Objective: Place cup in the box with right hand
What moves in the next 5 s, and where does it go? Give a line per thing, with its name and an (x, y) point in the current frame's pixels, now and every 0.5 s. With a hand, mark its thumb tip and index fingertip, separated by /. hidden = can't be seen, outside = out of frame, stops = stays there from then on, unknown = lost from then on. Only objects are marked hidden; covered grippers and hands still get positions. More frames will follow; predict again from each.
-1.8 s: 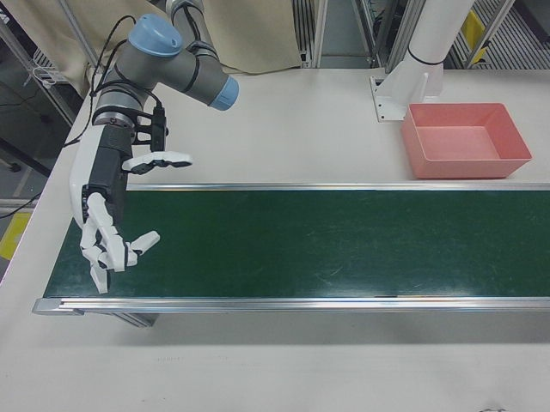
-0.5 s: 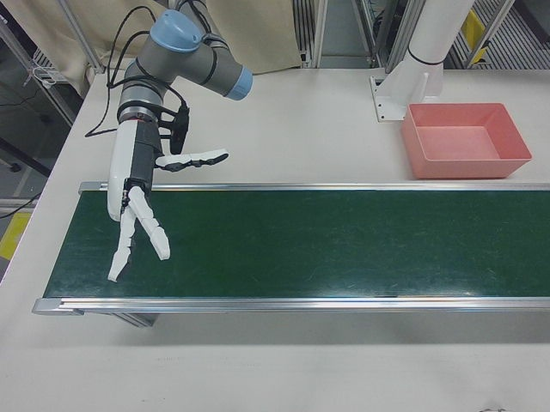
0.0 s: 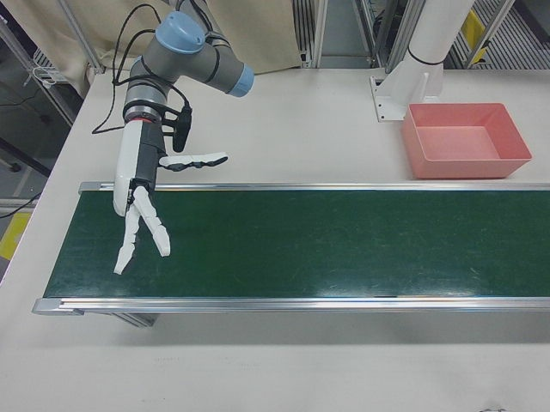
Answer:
white five-fingered robot hand: (227, 157)/(167, 254) (240, 170)/(184, 262) (252, 182)/(202, 271) (259, 185)/(211, 273) (263, 184)/(216, 273) (263, 184)/(217, 273) (263, 184)/(217, 274) (263, 185)/(217, 274) (264, 186)/(217, 274) (260, 194)/(216, 275) (257, 202)/(216, 277)

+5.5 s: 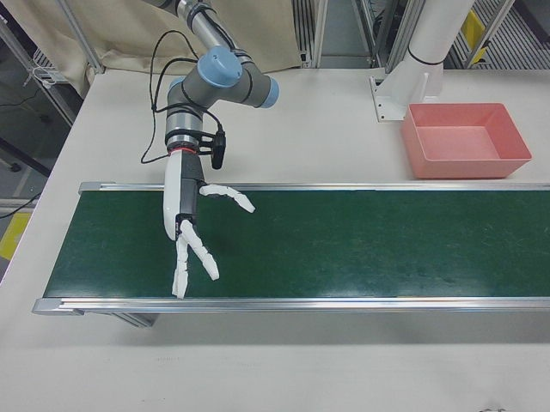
blue plastic cup: hidden hidden hidden (548, 232) (545, 229) (537, 225) (528, 223) (518, 222) (499, 222) (480, 222) (459, 222)
white five-fingered robot hand: (253, 210)/(216, 278) (267, 194)/(226, 276) (279, 182)/(242, 274) (284, 178)/(249, 273) (288, 178)/(254, 274) (294, 179)/(261, 275) (300, 182)/(268, 277) (307, 186)/(278, 280) (323, 187)/(300, 279) (339, 188)/(322, 278) (352, 189)/(340, 276)

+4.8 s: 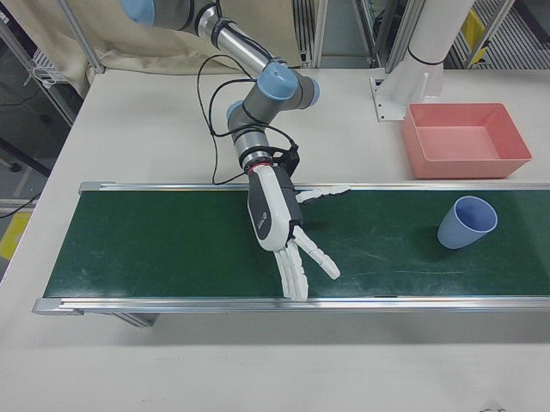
blue plastic cup: (467, 222) (445, 222) (425, 222) (404, 222) (384, 221) (361, 221) (351, 215) (345, 207) (373, 179) (419, 140) (460, 104)
white five-fingered robot hand: (350, 188)/(337, 277) (357, 190)/(345, 275) (360, 189)/(350, 273) (363, 188)/(355, 272) (366, 188)/(360, 270) (368, 191)/(359, 272) (364, 188)/(362, 259) (357, 182)/(367, 242) (382, 155)/(406, 210) (423, 115)/(462, 170) (459, 80)/(512, 133)

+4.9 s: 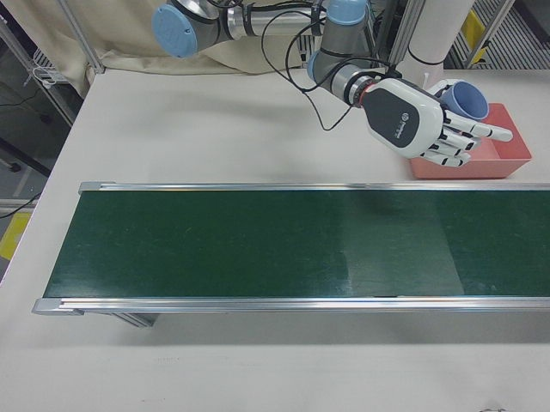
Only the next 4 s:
blue plastic cup: (459, 106) (464, 94) (460, 95) (455, 98) hidden (449, 134) (457, 138) (466, 134) (476, 129)
white five-fingered robot hand: (458, 82)/(511, 136) (466, 71)/(518, 113) (465, 76)/(513, 111) (465, 82)/(508, 110) (468, 82)/(513, 105) (464, 76)/(511, 105) (463, 76)/(510, 106) (435, 98)/(473, 143) (408, 120)/(435, 180)

